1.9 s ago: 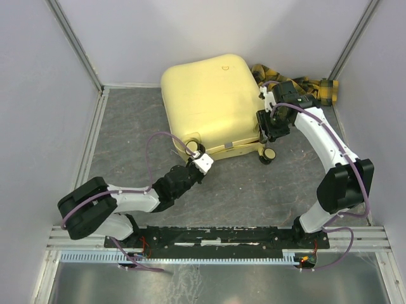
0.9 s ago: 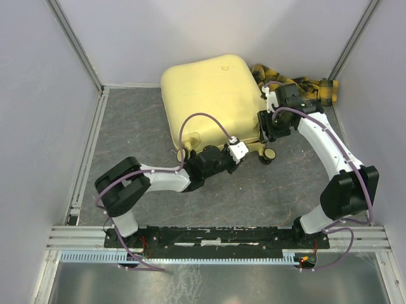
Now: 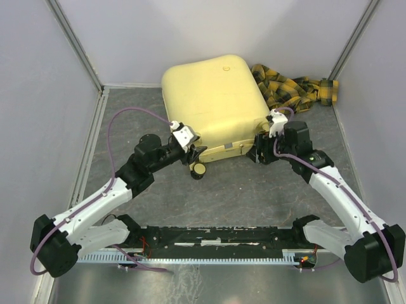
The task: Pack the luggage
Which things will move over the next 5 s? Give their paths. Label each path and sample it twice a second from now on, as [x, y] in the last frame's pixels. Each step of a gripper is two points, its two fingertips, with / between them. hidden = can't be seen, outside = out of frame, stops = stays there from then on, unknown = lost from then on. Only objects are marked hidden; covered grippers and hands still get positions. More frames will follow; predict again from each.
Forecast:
pale yellow hard-shell suitcase: [215, 108] [215, 108] [215, 108] [215, 108] [215, 108] [215, 108] [216, 108] [217, 109] [225, 113] stops
robot's left gripper: [200, 137]/[207, 146] [187, 137]/[195, 145] [185, 136]/[195, 147] [179, 146]/[197, 155] [188, 155]/[204, 157] [187, 154]/[201, 154] [186, 154]/[200, 153] [184, 153]/[198, 152] [177, 153]/[177, 153] [185, 151]/[187, 172] [220, 154]/[205, 173]
robot's right gripper: [247, 154]/[260, 150] [236, 157]/[247, 152] [241, 152]/[241, 152] [241, 151]/[241, 151] [242, 151]/[242, 151] [242, 151]/[242, 151] [251, 150]/[251, 150] [261, 151]/[261, 151] [278, 146]/[278, 146] [275, 148]/[275, 148] [274, 148]/[274, 148]

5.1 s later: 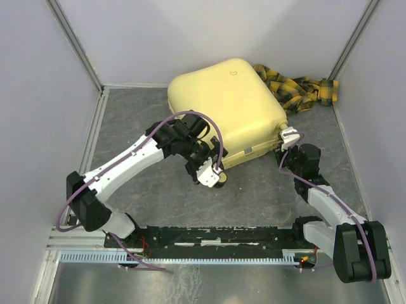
pale yellow hard-shell suitcase: [226, 115] [226, 115] [226, 115] [226, 115] [226, 115] [226, 114] [225, 114] [224, 113] [222, 113] [220, 113] [217, 114]
robot's left gripper: [225, 154]/[209, 172] [221, 159]/[211, 166] [216, 159]/[206, 166] [215, 159]/[205, 166] [214, 158]/[204, 166] [214, 157]/[204, 165] [213, 158]/[203, 165] [212, 158]/[202, 165] [209, 157]/[199, 163] [204, 157]/[194, 164] [190, 150]/[181, 173]
robot's right gripper: [274, 149]/[274, 149] [274, 148]/[274, 148] [275, 151]/[275, 151] [274, 151]/[274, 151] [282, 148]/[282, 148] [283, 144]/[283, 144] [286, 141]/[286, 141] [288, 133]/[288, 133] [277, 113]/[277, 113] [263, 99]/[264, 98] [261, 104]/[268, 98]

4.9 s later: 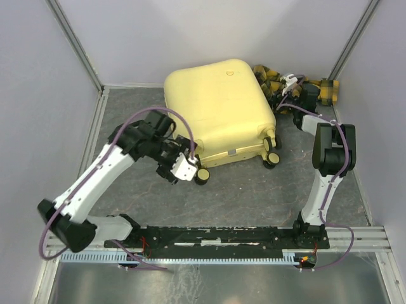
pale yellow hard-shell suitcase: [219, 113] [204, 119] [175, 129] [173, 131] [174, 131] [175, 132] [186, 137] stops
robot's left gripper: [193, 152]/[181, 173] [158, 116]/[174, 127] [139, 96]/[153, 94] [168, 92]/[177, 95] [162, 87]/[174, 89] [148, 87]/[158, 85] [176, 84]/[182, 86] [175, 86]/[182, 89] [173, 86]/[181, 90] [172, 86]/[180, 90] [154, 102]/[167, 116]
robot's right gripper: [261, 103]/[268, 98] [252, 114]/[259, 106] [219, 151]/[223, 140] [231, 151]/[241, 137] [226, 158]/[233, 146] [231, 157]/[238, 143] [235, 170]/[242, 159] [226, 172]/[232, 164] [230, 167]/[230, 167] [233, 170]/[233, 170] [240, 165]/[240, 165]

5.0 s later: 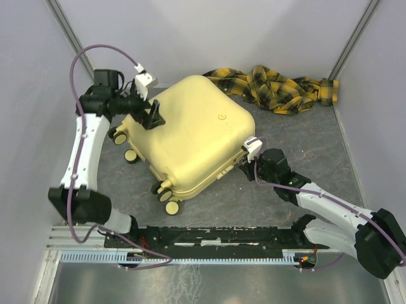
pale yellow hard-shell suitcase: [187, 137] [187, 137] [187, 137] [187, 137] [187, 135] [188, 134] [188, 134] [184, 135] [180, 136] [177, 137] [176, 138]
robot's left gripper: [153, 107]/[165, 121] [150, 169]/[159, 187] [160, 178]/[166, 194] [162, 186]/[166, 196] [150, 177]/[154, 190] [146, 175]/[149, 187] [146, 174]/[149, 187] [143, 171]/[148, 185] [145, 142]/[159, 158] [112, 126]/[128, 122] [127, 108]/[139, 107]
robot's right gripper: [240, 164]/[240, 164] [238, 164]/[238, 164] [238, 164]/[238, 164] [239, 163]/[239, 163] [251, 157]/[251, 157] [262, 148]/[262, 148] [252, 132]/[252, 132] [243, 129]/[243, 129] [236, 136]/[236, 136] [233, 138]/[233, 138] [227, 153]/[227, 153]

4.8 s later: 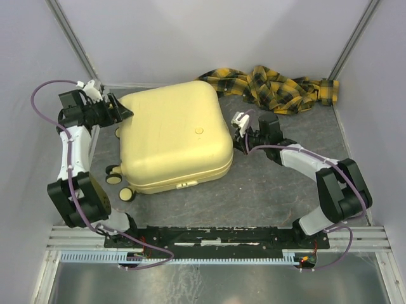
pale yellow hard-shell suitcase: [174, 137] [179, 139] [181, 139] [181, 139] [181, 140] [181, 141] [180, 141] [175, 149] [168, 159] stops
robot's left gripper: [120, 118]/[134, 113] [150, 100]/[161, 108] [172, 99]/[183, 108] [193, 75]/[211, 83] [214, 72]/[228, 84] [214, 72]/[227, 84] [213, 71]/[227, 84] [221, 93]/[229, 108] [224, 113]/[229, 127] [222, 106]/[232, 122] [221, 93]/[234, 109]
robot's right gripper: [229, 144]/[229, 144] [228, 169]/[228, 169] [230, 170]/[230, 170] [232, 170]/[232, 170] [234, 169]/[234, 169] [234, 169]/[234, 169] [236, 167]/[236, 167] [242, 161]/[242, 161] [255, 140]/[255, 140] [241, 161]/[248, 153] [232, 182]/[237, 176]

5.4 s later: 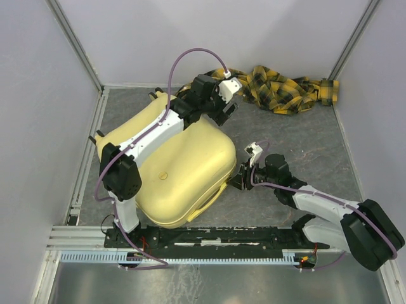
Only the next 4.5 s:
pale yellow hard-shell suitcase: [167, 160] [167, 160] [167, 160] [167, 159] [166, 158] [166, 158] [168, 157] [173, 156] [176, 154] [182, 149]
robot's left gripper: [218, 101]/[230, 116] [217, 101]/[230, 116] [217, 103]/[229, 118] [217, 103]/[229, 117] [217, 103]/[229, 117] [171, 87]/[187, 94] [146, 92]/[162, 91] [149, 92]/[163, 90] [156, 90]/[167, 90] [177, 77]/[190, 81]
robot's right gripper: [227, 182]/[231, 179] [225, 179]/[229, 177] [231, 178]/[231, 178] [231, 176]/[231, 176] [227, 171]/[228, 171] [231, 171]/[231, 171] [234, 169]/[234, 169] [241, 152]/[241, 152] [240, 153]/[240, 153] [243, 163]/[243, 163]

